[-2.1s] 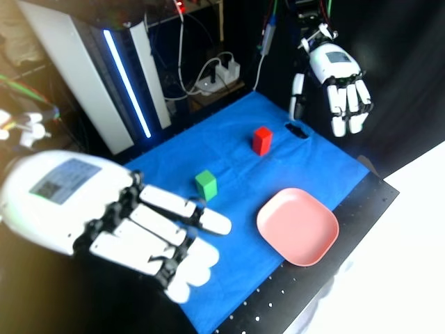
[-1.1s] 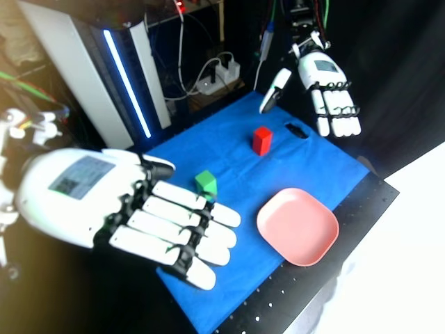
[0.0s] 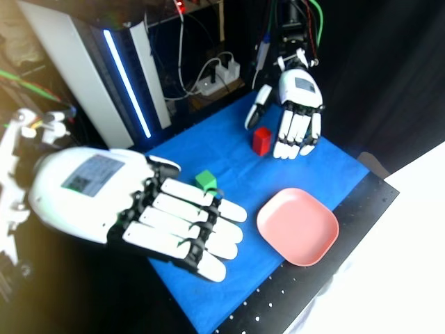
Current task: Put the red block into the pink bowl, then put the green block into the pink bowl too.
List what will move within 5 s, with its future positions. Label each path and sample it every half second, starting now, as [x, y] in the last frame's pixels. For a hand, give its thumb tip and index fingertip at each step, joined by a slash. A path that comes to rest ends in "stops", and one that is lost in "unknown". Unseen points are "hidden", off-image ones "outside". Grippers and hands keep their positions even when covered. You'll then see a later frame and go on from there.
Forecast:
red block: [262, 141] [264, 142] [271, 142] [297, 143] [312, 159] [309, 175] [307, 189] [308, 195] [306, 200] [306, 216] [306, 219]
left robot hand: [179, 170]/[245, 216] [179, 170]/[245, 216] [179, 169]/[245, 216] [184, 171]/[251, 216] [195, 170]/[265, 208] [207, 169]/[276, 195] [217, 168]/[285, 183] [219, 167]/[287, 180] [220, 166]/[288, 177] [220, 166]/[286, 176] [211, 168]/[265, 181]
right robot hand: [248, 128]/[277, 157] [256, 129]/[271, 153] [269, 129]/[271, 151] [294, 127]/[298, 153] [308, 144]/[317, 171] [307, 160]/[315, 188] [305, 175]/[313, 203] [306, 181]/[312, 210] [303, 183]/[313, 212] [297, 187]/[323, 221] [302, 181]/[327, 207]

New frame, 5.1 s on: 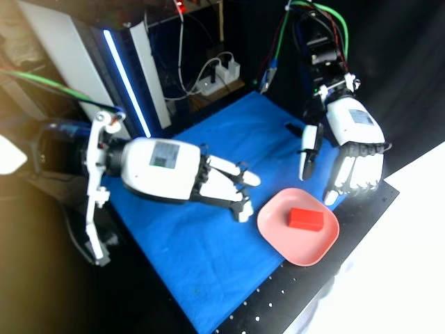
left robot hand: [209, 168]/[259, 182] [200, 174]/[233, 191] [198, 175]/[219, 192] [195, 177]/[210, 193] [195, 178]/[211, 194] [197, 176]/[228, 190] [200, 175]/[233, 187] [200, 176]/[220, 189] [200, 177]/[215, 191] [205, 181]/[222, 196] [214, 184]/[232, 200]
right robot hand: [303, 179]/[328, 203] [311, 173]/[322, 181] [320, 152]/[332, 157] [315, 131]/[343, 144] [296, 123]/[333, 140] [292, 123]/[330, 141] [291, 125]/[328, 143] [291, 127]/[326, 144] [291, 128]/[325, 145] [288, 127]/[318, 145] [282, 127]/[306, 145]

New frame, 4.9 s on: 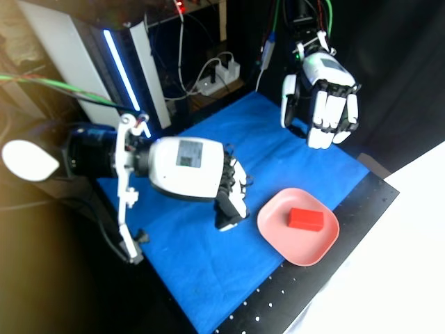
left robot hand: [211, 183]/[229, 199] [222, 186]/[242, 202] [241, 193]/[259, 210] [269, 203]/[289, 220] [282, 219]/[301, 237] [279, 226]/[297, 244] [280, 222]/[301, 239] [281, 219]/[304, 234] [283, 217]/[315, 228] [280, 214]/[330, 222] [274, 204]/[332, 215]
right robot hand: [284, 127]/[310, 145] [275, 127]/[291, 145] [258, 126]/[268, 141] [251, 129]/[260, 143] [247, 130]/[256, 144] [246, 130]/[254, 144] [245, 129]/[254, 143] [244, 127]/[254, 142] [244, 127]/[254, 143] [246, 127]/[257, 144] [261, 125]/[279, 143]

